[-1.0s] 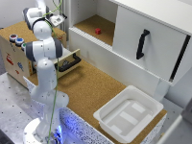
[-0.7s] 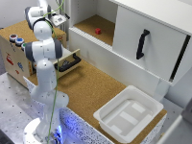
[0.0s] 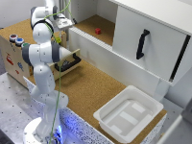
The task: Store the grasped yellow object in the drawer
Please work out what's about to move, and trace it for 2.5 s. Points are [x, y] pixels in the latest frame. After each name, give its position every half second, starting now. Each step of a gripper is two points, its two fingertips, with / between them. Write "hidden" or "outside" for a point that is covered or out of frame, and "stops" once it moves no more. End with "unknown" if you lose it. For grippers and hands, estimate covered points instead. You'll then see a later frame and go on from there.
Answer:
yellow cube: [58, 40] [60, 49] [61, 54] stops
gripper: [60, 36]/[56, 37] [62, 45]/[58, 47] [63, 51]/[59, 52] [64, 49]/[61, 51] [68, 47]/[60, 50] [68, 43]/[58, 46]

